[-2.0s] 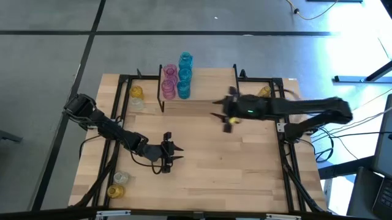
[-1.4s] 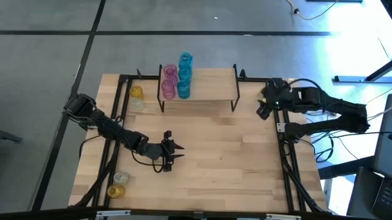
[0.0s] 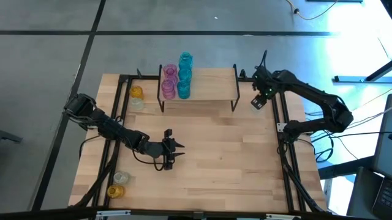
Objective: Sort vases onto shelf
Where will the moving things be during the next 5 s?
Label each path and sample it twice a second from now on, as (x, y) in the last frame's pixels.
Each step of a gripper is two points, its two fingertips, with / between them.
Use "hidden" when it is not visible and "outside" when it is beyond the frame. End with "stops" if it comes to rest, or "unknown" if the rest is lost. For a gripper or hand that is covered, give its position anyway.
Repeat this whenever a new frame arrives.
clear glass vase: (258, 105) (258, 105) (258, 105) (255, 109) (249, 119) (238, 125) (230, 130) stops
robot's right gripper: (260, 101)/(265, 97) (259, 101)/(264, 97) (260, 101)/(263, 98) (262, 103)/(264, 100) (255, 115)/(257, 112) (237, 128)/(238, 124) (229, 131)/(230, 125) (228, 133)/(228, 126) (227, 133)/(227, 126) (226, 131)/(226, 127) (225, 129)/(225, 125)

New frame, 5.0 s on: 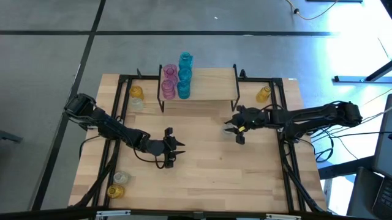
clear glass vase: (227, 130) (224, 123) (216, 103) (209, 82) (203, 70) (199, 69) stops
robot's right gripper: (225, 129)/(225, 125) (220, 122)/(221, 118) (215, 106)/(216, 102) (206, 81)/(207, 76) (202, 65)/(204, 62) (196, 64)/(198, 61) (196, 65)/(197, 61) (196, 65)/(198, 62) (196, 67)/(198, 62) (196, 64)/(199, 58) (204, 70)/(207, 64)

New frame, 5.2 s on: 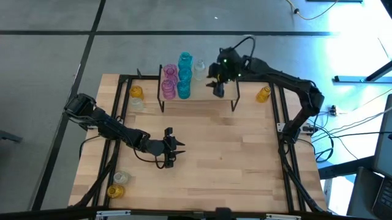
robot's left gripper: (185, 145)/(185, 151) (185, 144)/(186, 150) (185, 144)/(186, 149) (185, 144)/(186, 149) (185, 144)/(186, 150) (185, 147)/(185, 152) (160, 136)/(162, 141) (143, 117)/(147, 121) (137, 106)/(141, 109) (135, 100)/(139, 103) (136, 100)/(139, 103)
robot's right gripper: (207, 85)/(208, 78) (202, 87)/(203, 80) (200, 83)/(202, 76) (200, 81)/(202, 73) (200, 82)/(202, 75) (223, 126)/(221, 119) (226, 153)/(224, 145) (224, 157)/(222, 150) (223, 155)/(221, 148) stops

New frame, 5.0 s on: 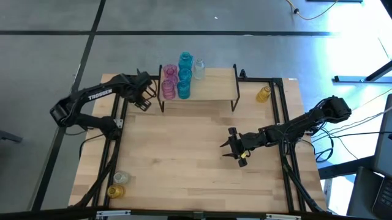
robot's left gripper: (136, 100)/(139, 103) (137, 103)/(140, 106) (138, 104)/(140, 105) (140, 106)/(140, 107) (142, 119)/(143, 120) (152, 130)/(152, 130) (169, 139)/(170, 140) (185, 145)/(186, 146) (189, 144)/(190, 149) (177, 134)/(178, 139) (177, 140)/(178, 145)

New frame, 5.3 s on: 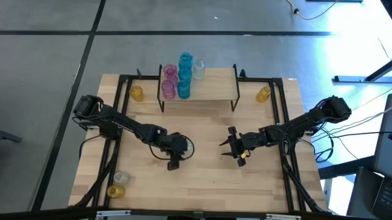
clear glass vase: (186, 147) (185, 141) (185, 136) (185, 135) (185, 134) (187, 135) (190, 138) (193, 140) stops
robot's left gripper: (184, 155)/(184, 160) (187, 154)/(187, 159) (191, 145)/(191, 150) (194, 137)/(195, 142) (173, 124)/(175, 129) (179, 122)/(182, 127) (183, 130)/(184, 135) (187, 135)/(188, 140) (185, 138)/(186, 143) (182, 139)/(183, 144) (182, 139)/(183, 144)
robot's right gripper: (221, 153)/(219, 146) (221, 153)/(219, 146) (221, 153)/(219, 146) (221, 153)/(220, 146) (222, 153)/(220, 146) (222, 153)/(220, 146) (221, 153)/(220, 146) (221, 153)/(220, 146) (221, 153)/(220, 146) (216, 149)/(214, 141) (196, 144)/(196, 131)

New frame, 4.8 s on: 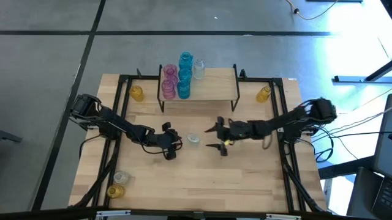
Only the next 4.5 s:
clear glass vase: (193, 139) (193, 139) (194, 139) (196, 139) (199, 135) (205, 114) (203, 88) (200, 86) (199, 84) (199, 82)
robot's right gripper: (206, 145)/(205, 133) (190, 145)/(191, 133) (191, 143)/(191, 134) (191, 141)/(191, 137) (195, 140)/(195, 135) (201, 117)/(201, 112) (201, 90)/(201, 85) (197, 87)/(197, 82) (197, 84)/(197, 80) (197, 84)/(197, 79)

